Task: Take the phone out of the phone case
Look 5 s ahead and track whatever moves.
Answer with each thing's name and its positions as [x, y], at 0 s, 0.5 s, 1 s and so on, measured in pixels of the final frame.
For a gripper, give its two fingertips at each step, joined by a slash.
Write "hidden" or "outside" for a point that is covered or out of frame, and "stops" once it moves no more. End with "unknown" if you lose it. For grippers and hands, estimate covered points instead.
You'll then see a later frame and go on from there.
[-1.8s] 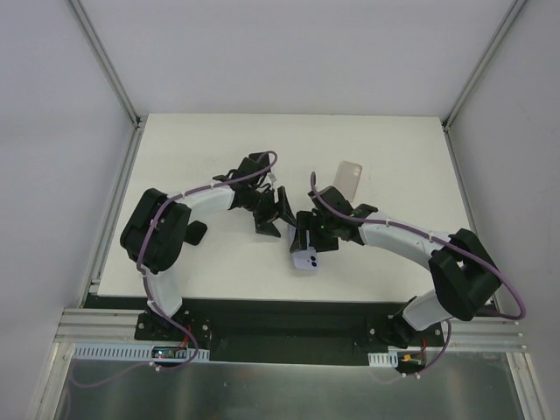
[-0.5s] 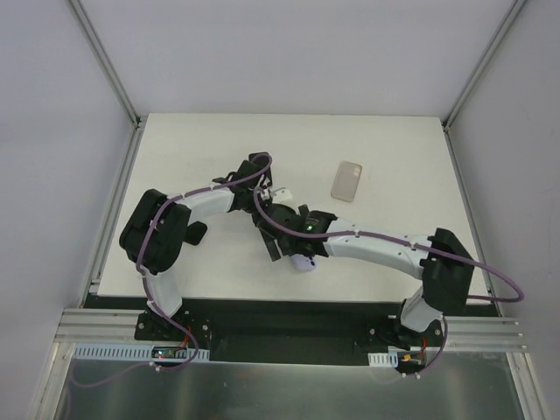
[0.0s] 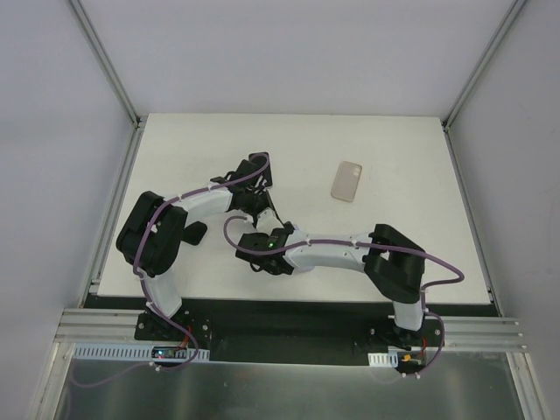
phone in lavender case: [296, 249] [295, 242] [294, 242] hidden [311, 234] [305, 221] [295, 210] [289, 203] stops
robot's left gripper: [285, 230]/[286, 229] [285, 229]/[286, 228] [286, 226]/[288, 225] [278, 223]/[297, 211] [262, 207]/[282, 191] [272, 225]/[284, 209] [284, 225]/[289, 209] [287, 219]/[288, 207] [288, 212]/[288, 210] stops
robot's right gripper: [293, 254]/[305, 246] [297, 252]/[301, 249] [300, 249]/[301, 248] [304, 242]/[306, 242] [312, 235]/[313, 235] [309, 227]/[310, 227] [298, 214]/[299, 215] [295, 209]/[295, 210] [294, 205]/[294, 206] [297, 190]/[301, 196] [293, 179]/[294, 183]

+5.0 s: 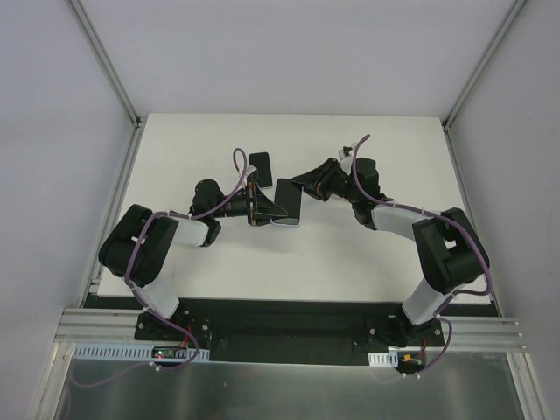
phone in lavender case: [287, 202] [288, 204] [289, 206] [288, 192] [288, 178] [279, 177] [271, 170] [274, 179] [275, 183] [277, 181] [278, 178]
robot's left gripper: [287, 216]/[287, 214] [286, 216]/[286, 215] [286, 219]/[286, 217] [288, 205]/[287, 204] [290, 193]/[289, 192] [282, 198]/[281, 197] [276, 191]/[276, 191] [277, 202]/[277, 203] [275, 201]/[275, 201] [277, 199]/[277, 198] [278, 195]/[277, 195]
robot's right gripper: [293, 179]/[294, 182] [296, 179]/[296, 180] [299, 180]/[298, 182] [297, 158]/[297, 160] [297, 141]/[296, 143] [287, 140]/[286, 143] [277, 128]/[275, 130] [276, 121]/[276, 121] [303, 144]/[299, 150] [316, 181]/[322, 185] [288, 207]/[294, 208]

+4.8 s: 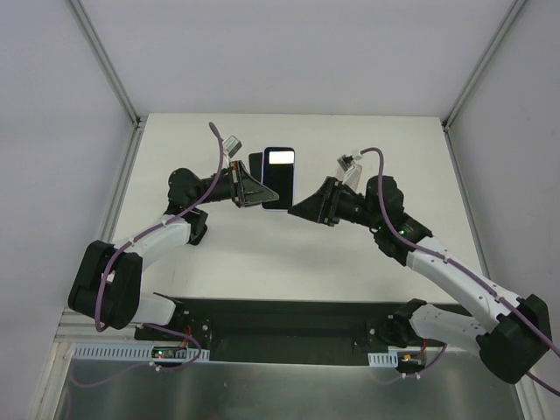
phone in lavender case: [278, 178] [279, 178] [279, 177] [277, 180] [271, 186] [269, 183] [269, 186] [269, 185] [270, 185] [268, 188] [264, 188]
robot's left gripper: [278, 196]/[277, 195] [277, 196]/[277, 195] [274, 192]/[273, 191] [268, 177]/[263, 172] [271, 177]/[269, 172] [272, 177]/[271, 176] [272, 180]/[271, 179] stops
robot's right gripper: [290, 209]/[297, 211] [283, 194]/[287, 196] [281, 187]/[281, 187] [284, 193]/[284, 194] [277, 199]/[278, 199] [276, 194]/[276, 195] [282, 191]/[284, 194] [279, 204]/[281, 207] [280, 207]/[281, 207] [278, 210]/[278, 210] [269, 214]/[268, 214]

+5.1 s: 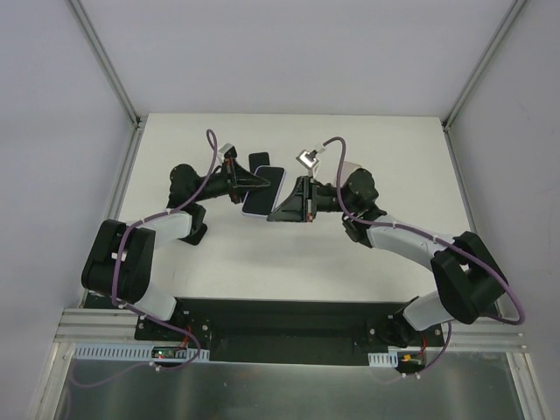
phone in lavender case: [263, 191] [266, 191] [268, 195] [271, 200] [275, 203] [292, 199] [306, 199] [303, 202] [301, 202] [306, 198] [294, 192]
robot's left gripper: [271, 185]/[270, 182] [272, 189]/[272, 187] [274, 191]/[274, 189] [279, 196]/[279, 195] [281, 196]/[281, 195] [260, 192]/[260, 175] [269, 216]/[276, 193] [279, 213]/[288, 188] [282, 208]/[290, 185] [287, 209]/[291, 184] [289, 203]/[290, 183]
robot's right gripper: [267, 218]/[267, 217] [269, 215]/[269, 215] [306, 198]/[316, 198] [290, 190]/[297, 195] [284, 187]/[284, 188] [310, 190]/[311, 192] [322, 190]/[323, 192] [323, 192]/[323, 194] [320, 198]/[320, 201] [323, 195]/[324, 197] [310, 189]/[310, 191]

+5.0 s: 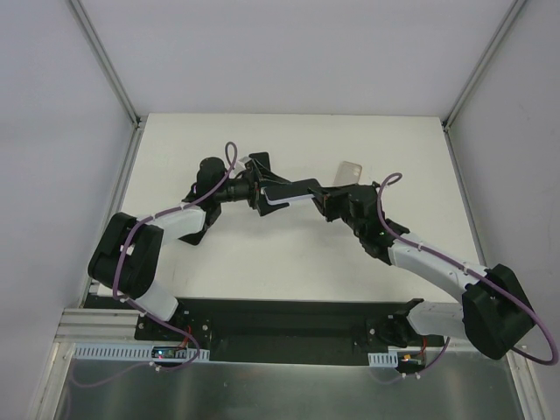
phone in lavender case: [293, 192] [293, 189] [287, 183] [286, 191] [285, 192] [293, 190] [298, 191] [293, 191] [285, 190] [283, 187] [281, 187]
robot's left gripper: [289, 202]/[290, 183] [289, 193]/[290, 190] [279, 188]/[279, 185] [278, 195]/[278, 194] [277, 197]/[277, 196] [277, 198]/[280, 183] [275, 204]/[280, 184] [279, 204]/[284, 185] [284, 191]/[286, 178] [286, 189]/[287, 177] [288, 186]/[289, 180]
robot's right gripper: [310, 188]/[310, 190] [309, 186]/[309, 190] [314, 169]/[322, 185] [305, 192]/[312, 197] [304, 196]/[304, 197] [308, 197]/[308, 198] [304, 199]/[304, 201] [301, 196]/[301, 198] [296, 199]/[296, 201] [292, 196]/[292, 198] [289, 195]/[289, 197]

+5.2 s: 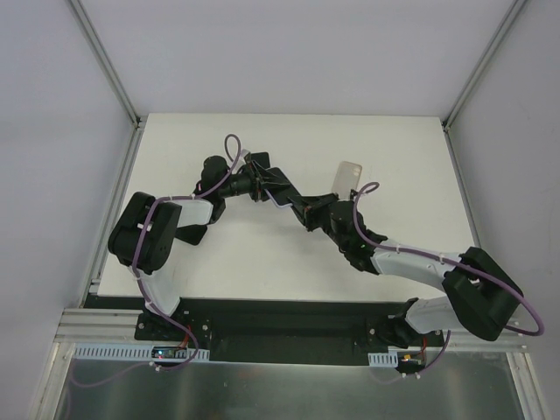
phone in lavender case: [280, 187] [288, 188] [279, 179] [269, 179] [266, 181] [266, 182] [265, 184] [265, 185] [267, 185] [271, 176] [264, 162]
robot's left gripper: [288, 186]/[289, 182] [289, 188]/[290, 180] [284, 178]/[284, 176] [269, 178]/[269, 176] [268, 179]/[268, 177] [268, 179]/[268, 177] [268, 179]/[268, 177] [268, 182]/[268, 180] [271, 180]/[271, 178] [273, 173]/[273, 171] [269, 162]/[268, 159]
robot's right gripper: [288, 197]/[288, 199] [297, 199]/[297, 201] [292, 191]/[292, 196] [290, 190]/[295, 200] [274, 193]/[274, 196] [276, 200]/[276, 202] [276, 201]/[276, 202] [272, 206]/[272, 207] [276, 209]/[276, 209] [288, 196]/[288, 196] [281, 180]/[281, 179]

